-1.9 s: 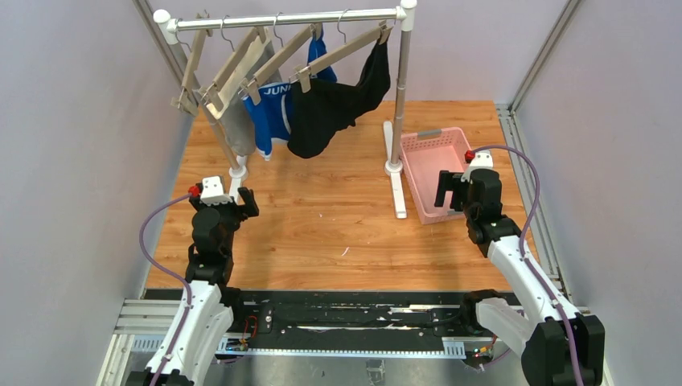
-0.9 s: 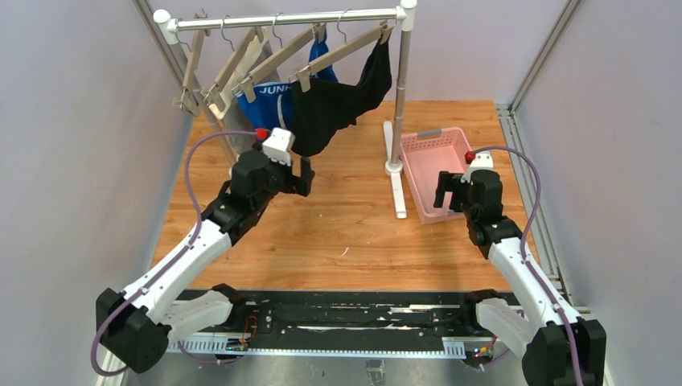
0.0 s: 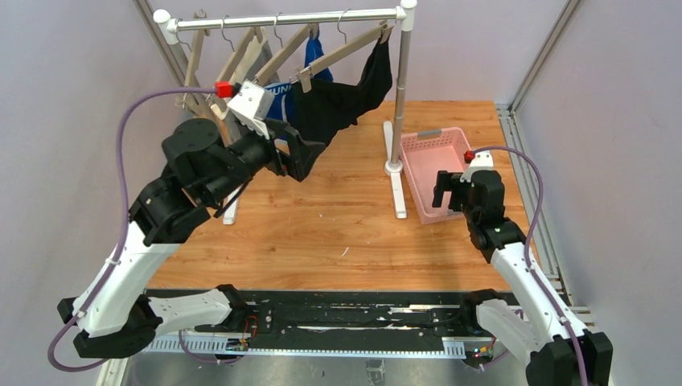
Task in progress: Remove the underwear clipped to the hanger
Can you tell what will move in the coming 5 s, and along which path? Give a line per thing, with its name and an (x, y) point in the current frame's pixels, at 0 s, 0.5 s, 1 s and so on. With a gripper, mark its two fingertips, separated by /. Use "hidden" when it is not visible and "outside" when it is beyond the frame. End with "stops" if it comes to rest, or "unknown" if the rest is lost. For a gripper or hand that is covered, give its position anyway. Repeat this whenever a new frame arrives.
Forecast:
grey underwear: (243, 101) (244, 100) (246, 100) (247, 99) (248, 98) (250, 96) (252, 88) (255, 82) (254, 76) (254, 104) (272, 183)
beige clip hanger: (232, 64) (233, 64) (234, 64) (234, 64) (235, 64) (237, 62) (237, 54) (238, 50) (233, 46) (237, 80) (256, 163)
blue underwear: (285, 98) (286, 99) (287, 101) (288, 101) (288, 102) (291, 102) (291, 104) (294, 104) stops
robot's left gripper: (288, 124)/(323, 142) (208, 84)/(258, 99) (213, 51)/(259, 61) (204, 56)/(246, 61) (208, 61)/(246, 65) (219, 61)/(245, 63) (225, 65)/(242, 66) (235, 68)/(237, 68) (231, 61)/(232, 62) (232, 92)/(233, 92) (251, 174)/(252, 174)
robot's right gripper: (436, 188)/(469, 188) (431, 173)/(466, 170) (421, 171)/(457, 164) (417, 174)/(453, 166) (410, 178)/(445, 169) (406, 180)/(440, 170) (404, 181)/(438, 171) (401, 184)/(434, 173) (398, 186)/(431, 174) (396, 184)/(429, 173) (392, 181)/(425, 169)

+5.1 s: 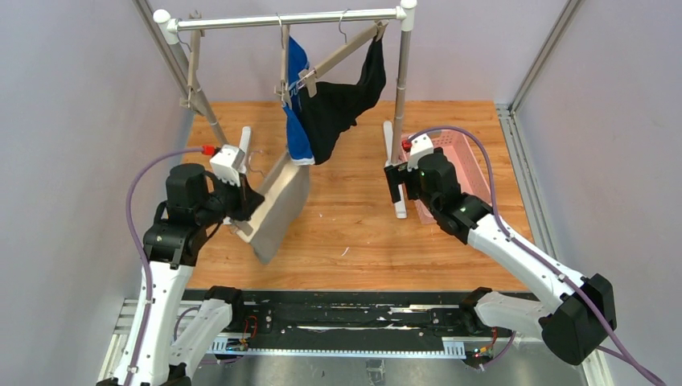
grey underwear: (278, 207) (313, 235) (337, 220) (349, 220) (334, 224) (284, 261) (320, 237) (324, 230) (331, 229) stops
beige clip hanger: (262, 188) (302, 206) (328, 196) (336, 192) (337, 192) (338, 187) (342, 161) (342, 149) (344, 146) stops
blue underwear: (298, 106) (293, 104) (298, 105) (296, 103) (290, 100) (285, 99) (282, 97) stops
robot's left gripper: (262, 196)/(263, 196) (297, 225)/(298, 225) (318, 203)/(318, 204) (326, 201)/(326, 202) (325, 203)/(325, 204) (325, 200)/(326, 201) (328, 177)/(328, 178) (331, 165)/(331, 166) (334, 165)/(334, 165) stops
robot's right gripper: (391, 181)/(423, 168) (379, 166)/(408, 148) (385, 170)/(398, 150) (377, 176)/(383, 159) (379, 173)/(380, 170) (382, 177)/(393, 157) (377, 179)/(387, 164) (363, 162)/(370, 144) (351, 142)/(354, 126) (345, 141)/(348, 127) (344, 135)/(345, 133)

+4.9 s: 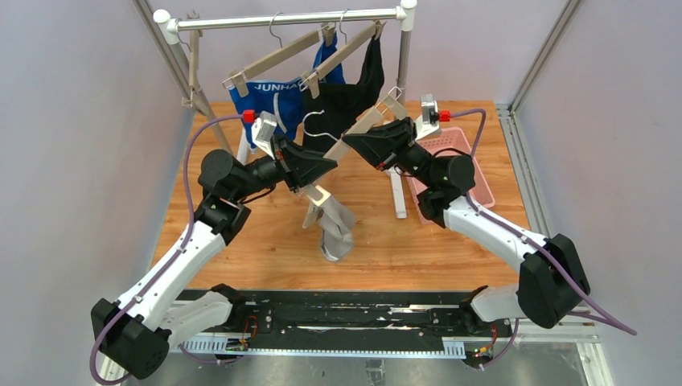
grey underwear: (332, 225) (335, 228) (340, 226) (343, 228) (341, 233) (346, 233) (342, 235) (345, 236) (348, 258) (355, 263) (355, 263)
beige clip hanger: (346, 142) (348, 147) (353, 151) (359, 154) stops
robot's left gripper: (336, 160)/(337, 161) (334, 163)/(337, 167) (313, 165)/(319, 170) (313, 169)/(323, 181) (323, 177)/(326, 188) (326, 181)/(326, 188) (321, 177)/(323, 196) (322, 177)/(325, 192) (325, 187)/(325, 189) (322, 175)/(323, 188) (331, 173)/(332, 182)
robot's right gripper: (344, 134)/(344, 132) (343, 141)/(344, 140) (349, 143)/(349, 140) (356, 145)/(357, 142) (361, 146)/(361, 143) (361, 146)/(362, 144) (360, 147)/(361, 144) (361, 147)/(361, 144) (362, 145)/(362, 142) (361, 147)/(361, 145) (355, 146)/(355, 144)

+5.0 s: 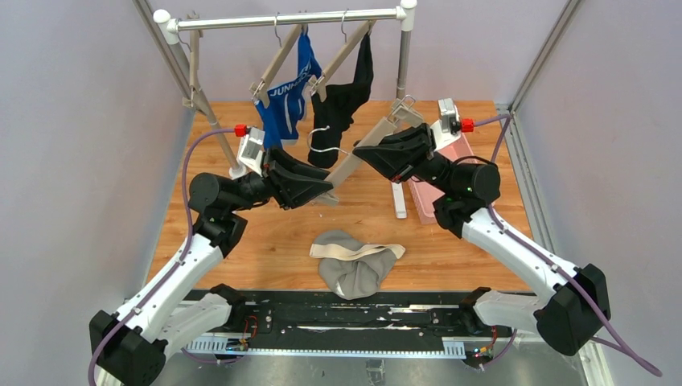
grey underwear: (355, 263) (355, 263) (355, 263) (355, 263) (355, 263) (355, 263) (353, 262) (351, 253) (365, 217) (412, 174) (430, 169)
beige clip hanger: (361, 151) (354, 149) (348, 147) (338, 148) (267, 157) (229, 170) (231, 151) (241, 121) (244, 97) (244, 82) (239, 71)
robot's left gripper: (331, 173)/(332, 183) (334, 179)/(334, 181) (330, 174)/(330, 176) (318, 179)/(318, 181) (253, 194)/(256, 195) (217, 201)/(220, 201) (232, 176)/(235, 176) (234, 143)/(237, 143) (241, 119)/(243, 119) (238, 105)/(241, 106) (233, 97)/(236, 97)
robot's right gripper: (355, 146)/(355, 143) (346, 146)/(346, 143) (340, 148)/(341, 138) (331, 167)/(335, 144) (331, 220)/(345, 197) (342, 257)/(354, 237) (343, 265)/(353, 249) (348, 251)/(349, 250) (374, 206)/(375, 206) (429, 163)/(430, 163) (442, 158)/(443, 158)

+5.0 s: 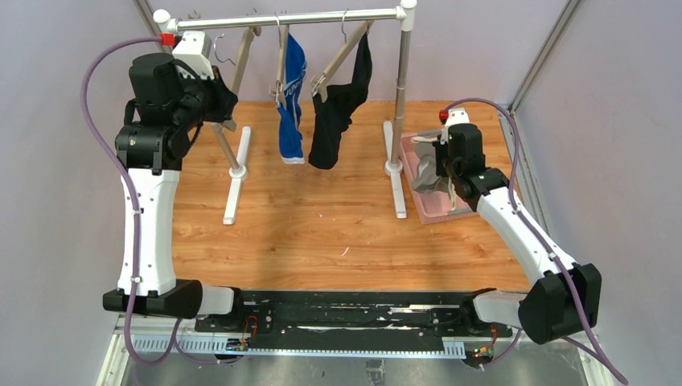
grey underwear: (432, 168) (435, 190) stops
beige clip hanger: (239, 70) (236, 57) (230, 51) (226, 53) (222, 61) stops
blue underwear: (292, 101) (293, 101) (293, 100) (294, 101) (294, 101) (295, 101) (295, 101) (295, 100) (294, 93) (294, 87) (297, 81)
beige clip hanger: (281, 61) (281, 61) (281, 60) (282, 61) (283, 61) (283, 61) (283, 61) (284, 60) (284, 55) (285, 51) (286, 46)
robot's left gripper: (233, 96)/(236, 96) (232, 83)/(234, 83) (226, 75)/(229, 75) (221, 74)/(232, 73) (189, 65)/(207, 64) (246, 62)/(257, 64) (272, 60)/(285, 63) (275, 59)/(289, 62) (277, 63)/(289, 65) (280, 66)/(284, 67) (280, 65)/(281, 65)
robot's right gripper: (442, 158)/(443, 158) (427, 182)/(445, 180) (423, 184)/(441, 182) (419, 185)/(437, 182) (419, 182)/(438, 179) (416, 177)/(435, 173) (406, 189)/(425, 183) (404, 192)/(423, 185) stops

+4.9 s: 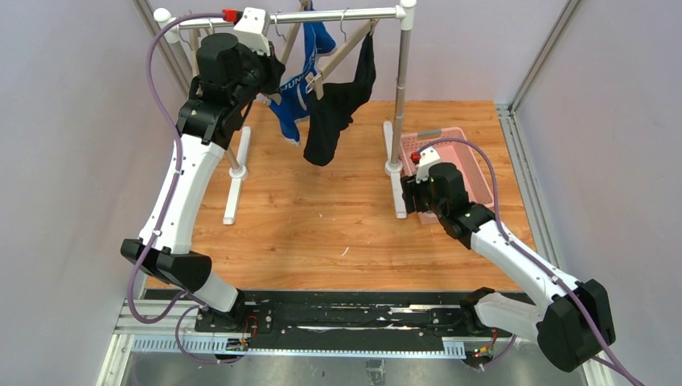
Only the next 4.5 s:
blue underwear: (298, 81) (286, 77) (282, 130) (278, 184) (284, 223) (308, 238) (328, 236) (330, 231) (300, 250) (311, 239)
beige clip hanger: (288, 46) (271, 44) (273, 95) (276, 147) (287, 191) (313, 214) (331, 207) (334, 201) (336, 199) (342, 181)
robot's left gripper: (281, 65)/(282, 65) (267, 59)/(269, 59) (263, 92)/(264, 93) (264, 167)/(265, 167) (276, 209)/(277, 209) (297, 226)/(297, 227) (309, 217)/(309, 218) (313, 211)/(314, 212) (315, 210)/(315, 211) (319, 195)/(319, 196)
robot's right gripper: (404, 195)/(422, 187) (403, 198)/(421, 191) (401, 198)/(419, 191) (399, 190)/(418, 183) (402, 180)/(419, 172) (385, 193)/(389, 178) (387, 196)/(387, 177) (376, 197)/(375, 180) (375, 192)/(375, 182) (387, 185)/(397, 166)

